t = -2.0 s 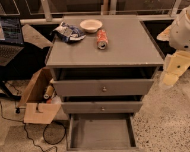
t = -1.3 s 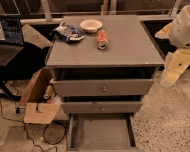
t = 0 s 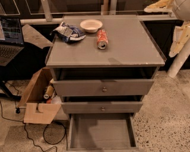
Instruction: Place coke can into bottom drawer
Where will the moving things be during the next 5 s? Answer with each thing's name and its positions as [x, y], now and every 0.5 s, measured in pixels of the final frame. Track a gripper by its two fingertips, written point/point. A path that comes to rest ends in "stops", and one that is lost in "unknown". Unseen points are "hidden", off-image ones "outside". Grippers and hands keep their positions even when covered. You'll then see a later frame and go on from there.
robot gripper: [144, 10]/[171, 56] [140, 8]/[167, 54] [134, 5]/[163, 46] [125, 0]/[153, 31] [121, 0]/[151, 26] [112, 6]/[144, 29] [103, 12]/[138, 32] [100, 19]/[134, 38] [99, 18]/[132, 38] [94, 23]/[127, 41] [89, 29]/[122, 45]

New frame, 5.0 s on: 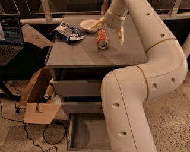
red coke can: [102, 39] [102, 39] [102, 39] [102, 39] [102, 39] [101, 39] [99, 39] [99, 39] [98, 40] [97, 41] [96, 40]
robot gripper: [89, 29]/[122, 45] [89, 29]/[121, 44] [88, 27]/[119, 42] [85, 32]/[116, 46] [89, 39]/[115, 47] [93, 44]/[111, 48] [92, 43]/[105, 47] [92, 43]/[105, 47] [91, 43]/[103, 49] [89, 42]/[101, 50] [89, 39]/[101, 49]

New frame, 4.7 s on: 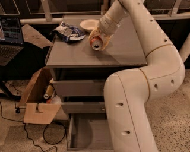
red coke can: [97, 42] [96, 39] [97, 38] [98, 38] [99, 39] [111, 36] [121, 33] [125, 35] [122, 41] [122, 58] [122, 75]
robot gripper: [89, 42]/[101, 51] [89, 38]/[100, 48] [89, 36]/[101, 47] [91, 35]/[103, 49] [92, 34]/[105, 50] [103, 30]/[114, 49] [112, 26]/[121, 48] [116, 27]/[123, 50] [113, 33]/[119, 55] [114, 49]/[119, 71] [114, 68]/[118, 88]

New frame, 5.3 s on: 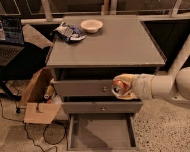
red coke can: [121, 86] [119, 94] [121, 98] [123, 103] [125, 111] [124, 115] [124, 118] [124, 123] [123, 127] [123, 130] [122, 132]
robot gripper: [114, 79]/[118, 98] [112, 87]/[116, 105] [114, 91]/[118, 108] [117, 97]/[120, 114] [119, 105]/[121, 121] [119, 109]/[122, 124] [119, 112]/[121, 127] [120, 117]/[121, 132] [119, 121]/[120, 135] [119, 124]/[119, 138] [119, 126]/[119, 139]

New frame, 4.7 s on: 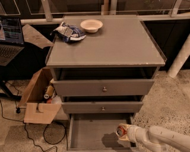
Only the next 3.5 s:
red coke can: [122, 131] [122, 132] [121, 133] [118, 133] [118, 134] [117, 134] [117, 135] [114, 136]
robot gripper: [119, 125]/[119, 139] [119, 127]/[118, 140] [119, 128]/[118, 140] [117, 129]/[115, 140] [116, 129]/[115, 141] [116, 129]/[115, 141] [116, 129]/[115, 142] [118, 125]/[115, 144]

